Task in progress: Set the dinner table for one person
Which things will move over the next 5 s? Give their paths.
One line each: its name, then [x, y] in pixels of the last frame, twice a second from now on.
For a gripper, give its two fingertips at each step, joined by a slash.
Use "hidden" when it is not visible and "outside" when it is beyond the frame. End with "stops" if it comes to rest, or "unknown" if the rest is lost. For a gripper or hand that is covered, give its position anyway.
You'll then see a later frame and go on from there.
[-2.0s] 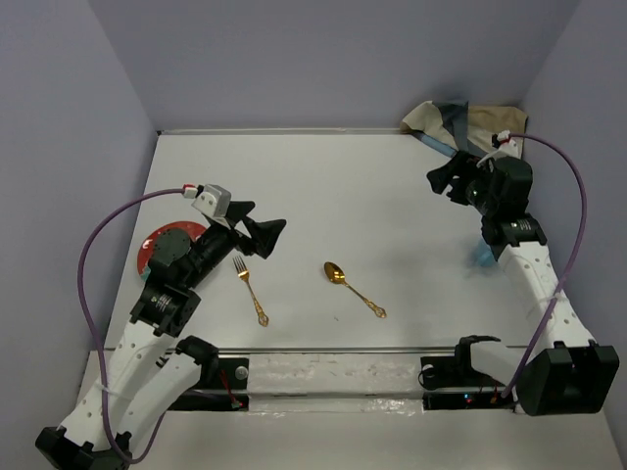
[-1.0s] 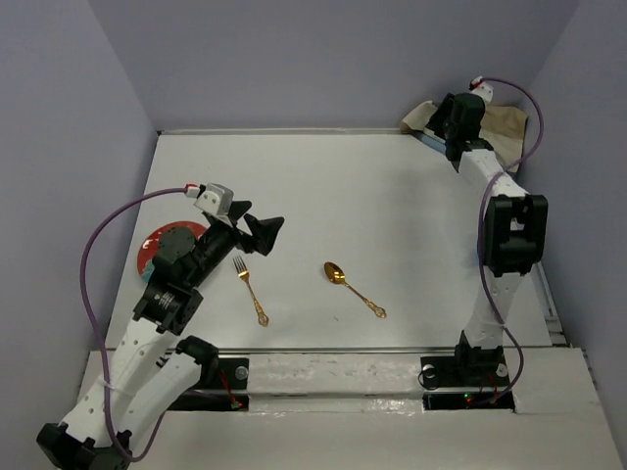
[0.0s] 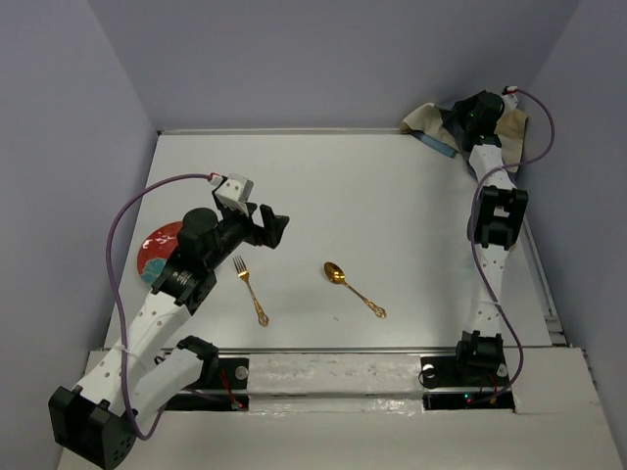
striped cloth placemat: [470, 133] [460, 131] [425, 146] [386, 179] [396, 185] [399, 186] [393, 185] [366, 184] [354, 187] stops
robot's left gripper: [257, 205]/[287, 217] [255, 204]/[286, 216] [236, 200]/[267, 202] [273, 213]/[295, 208] [308, 207]/[323, 201] [337, 197]/[350, 195] [351, 192]/[351, 192] [317, 103]/[317, 103] [267, 197]/[285, 194] [264, 204]/[276, 197] [275, 194]/[279, 191]
robot's right gripper: [456, 103]/[459, 108] [443, 106]/[443, 106] [396, 91]/[396, 91] [414, 203]/[414, 203] [432, 197]/[432, 197] [431, 198]/[431, 198] [429, 201]/[429, 201] [425, 181]/[425, 181] [421, 205]/[421, 205] stops

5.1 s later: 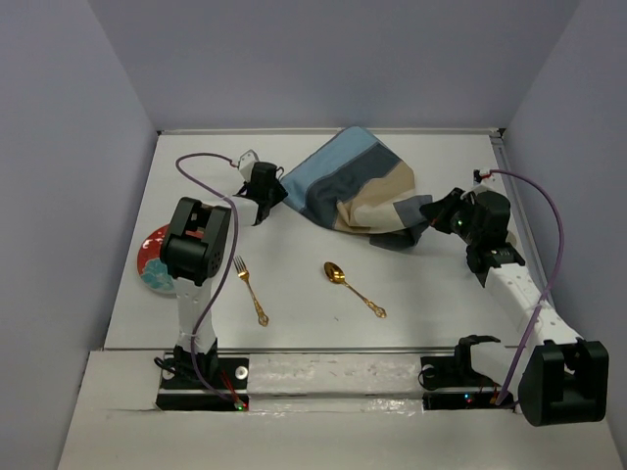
striped cloth placemat: [354, 187] [354, 187] [354, 187] [354, 187] [353, 187] [346, 193] [344, 174] [333, 121] [333, 152] [334, 192] [335, 195]
robot's left gripper: [273, 194]/[282, 188] [264, 200]/[280, 189] [263, 200]/[281, 189] [267, 197]/[279, 189] [274, 192]/[274, 192] [250, 133]/[250, 133] [225, 93]/[225, 93] [210, 63]/[210, 63] [234, 174]/[234, 174] [244, 218]/[244, 218] [241, 230]/[241, 230]
robot's right gripper: [421, 206]/[421, 206] [420, 209]/[420, 209] [419, 209]/[419, 209] [419, 211]/[419, 211] [419, 211]/[419, 211] [432, 179]/[432, 179] [456, 119]/[456, 119] [446, 64]/[446, 64] [418, 178]/[418, 178] [411, 231]/[411, 231] [424, 233]/[424, 233]

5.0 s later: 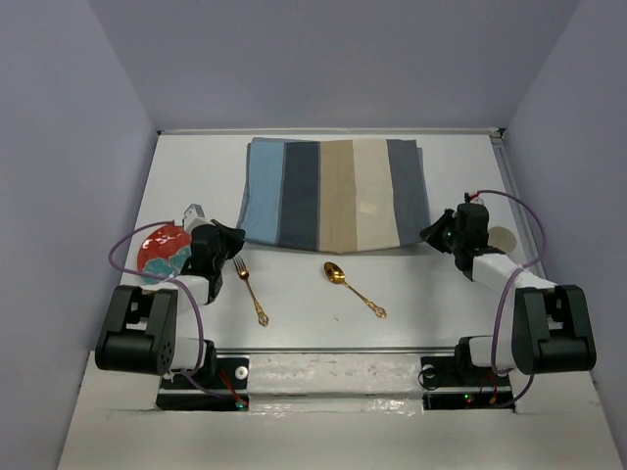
red and teal plate: [176, 257] [176, 257] [176, 257] [176, 257] [176, 257] [176, 257] [176, 257] [175, 258] [178, 259] [193, 245] [247, 212]
robot's left gripper: [241, 230]/[241, 230] [240, 238]/[240, 238] [233, 244]/[246, 234] [224, 217]/[242, 208] [179, 194]/[210, 189] [171, 201]/[204, 195] [173, 203]/[206, 197] stops
robot's right gripper: [423, 232]/[423, 232] [426, 246]/[426, 246] [428, 241]/[436, 247] [418, 222]/[423, 224] [319, 232]/[319, 232] [211, 227]/[226, 224] [209, 237]/[222, 235] [208, 245]/[210, 245] [209, 244]/[210, 244] [213, 224]/[214, 224] [284, 172]/[284, 172]

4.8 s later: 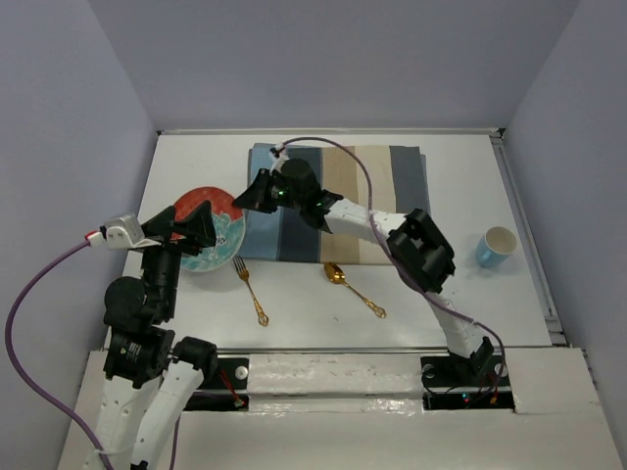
red and teal plate: [207, 229] [292, 194] [329, 184] [329, 197] stops
light blue mug: [495, 247] hidden hidden hidden hidden [495, 247] [495, 247] [474, 234] [436, 194] [404, 159] [412, 157]
robot's left gripper: [173, 205]/[207, 200] [175, 205]/[208, 200] [180, 205]/[213, 201] [181, 205]/[214, 201] [186, 206]/[219, 205] [200, 219]/[231, 236] [198, 227]/[228, 249] [200, 229]/[229, 252] [207, 223]/[238, 241] [207, 218]/[240, 231] [207, 215]/[240, 225]
robot's right gripper: [234, 202]/[234, 202] [344, 163]/[345, 164] [362, 168]/[362, 169] [358, 188]/[361, 191] [372, 174]/[389, 184] [481, 197]/[501, 211] [483, 232]/[499, 243] [488, 235]/[488, 235] [420, 141]/[420, 141] [396, 152]/[396, 152] [406, 146]/[406, 146]

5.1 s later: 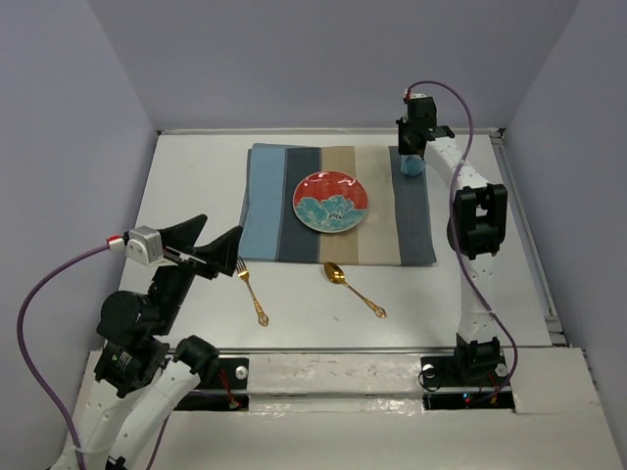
gold fork: [251, 291] [251, 291] [251, 291] [251, 291] [251, 290] [251, 290] [251, 289] [258, 260] [268, 224] [275, 201] [276, 204]
robot's left gripper: [206, 214]/[239, 225] [205, 214]/[239, 224] [205, 213]/[239, 223] [210, 212]/[244, 220] [185, 215]/[220, 213] [184, 215]/[219, 214] stops
robot's right gripper: [406, 148]/[406, 148] [403, 143]/[403, 143] [387, 145]/[406, 144] [314, 188]/[337, 180] [261, 278]/[274, 270] [244, 283]/[252, 278] [249, 286]/[249, 286] [258, 232]/[258, 232] [280, 182]/[280, 182] [277, 198]/[277, 198] [274, 198]/[279, 199]

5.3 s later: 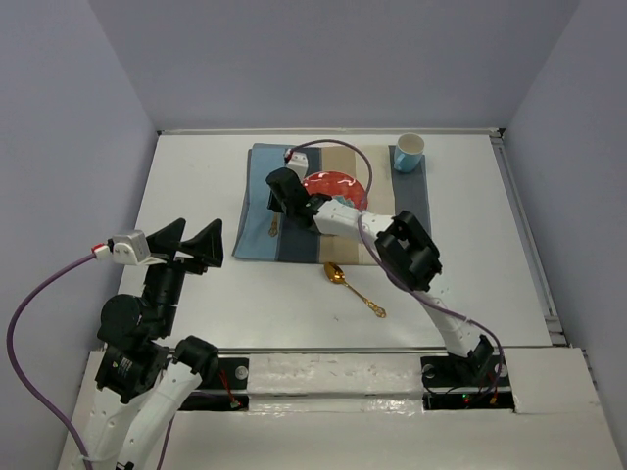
gold spoon: [353, 289] [353, 289] [353, 289] [353, 285] [362, 223] [372, 189] [385, 195] stops
robot's right gripper: [273, 197]/[279, 198] [324, 261]/[337, 257] [351, 296]/[365, 292] [350, 291]/[352, 290] [341, 256]/[341, 256] [384, 187]/[384, 187] [387, 195]/[387, 195] [385, 198]/[386, 198] [384, 178]/[396, 179] [403, 197]/[430, 193] [439, 220]/[466, 211]

